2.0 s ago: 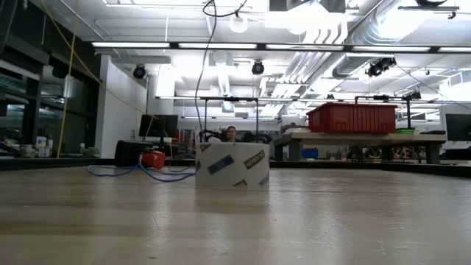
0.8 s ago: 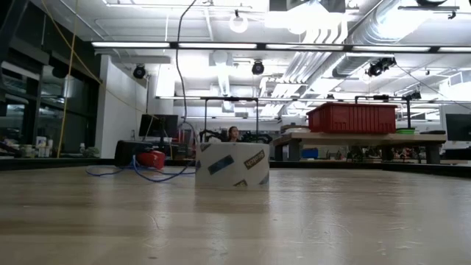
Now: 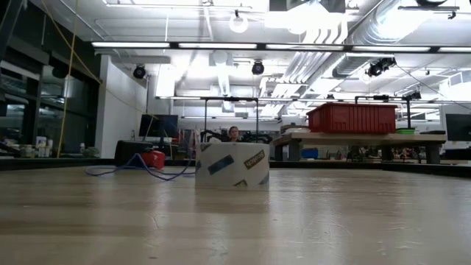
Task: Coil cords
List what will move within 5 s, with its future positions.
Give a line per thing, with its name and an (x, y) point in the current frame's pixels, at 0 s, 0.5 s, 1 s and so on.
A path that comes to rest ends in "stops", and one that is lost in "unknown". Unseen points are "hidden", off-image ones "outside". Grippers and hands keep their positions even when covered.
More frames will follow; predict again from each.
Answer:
blue cable: (166, 140) (205, 129) (204, 130) (204, 131) (210, 126) (220, 111) (218, 113) (212, 109) (194, 110) (181, 110) (183, 108)

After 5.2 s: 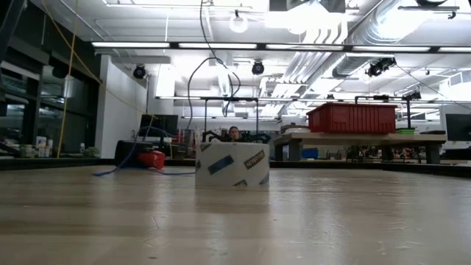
blue cable: (184, 107) (183, 101) (183, 94) (186, 86) (186, 89) (176, 96) (164, 103) (152, 110) (154, 110) (156, 110) (157, 123)

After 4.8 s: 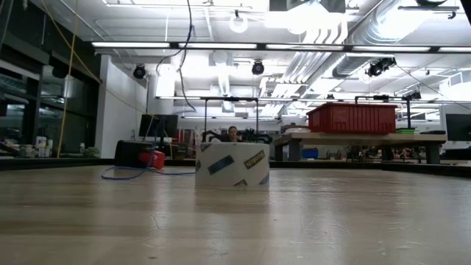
blue cable: (157, 110) (158, 143) (212, 132) (199, 135) (146, 133) (135, 133) (135, 127) (136, 127) (135, 127) (133, 127) (140, 128)

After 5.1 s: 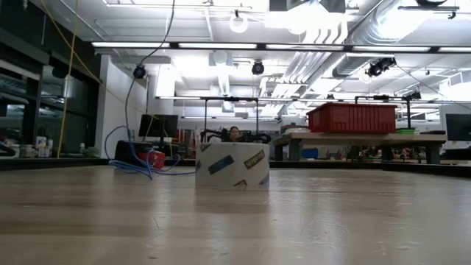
blue cable: (141, 128) (161, 129) (171, 129) (173, 134) (177, 132) (181, 127) (175, 127) (177, 127) (182, 127) stops

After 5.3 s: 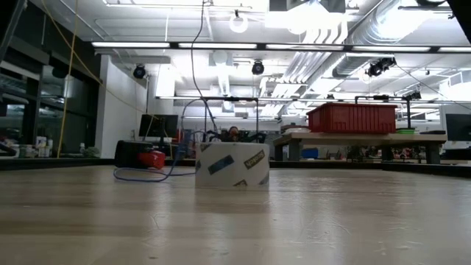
blue cable: (180, 127) (190, 117) (199, 107) (200, 104) (191, 106) (188, 105) (182, 94) (172, 81) (178, 84) (184, 86) (180, 85)

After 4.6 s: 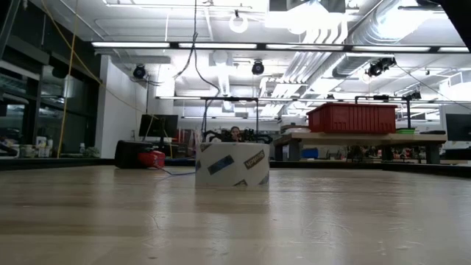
blue cable: (185, 86) (178, 85) (192, 88) (205, 91) (239, 83) (253, 40) (254, 37) (246, 51) (229, 50) (223, 51) (218, 52)

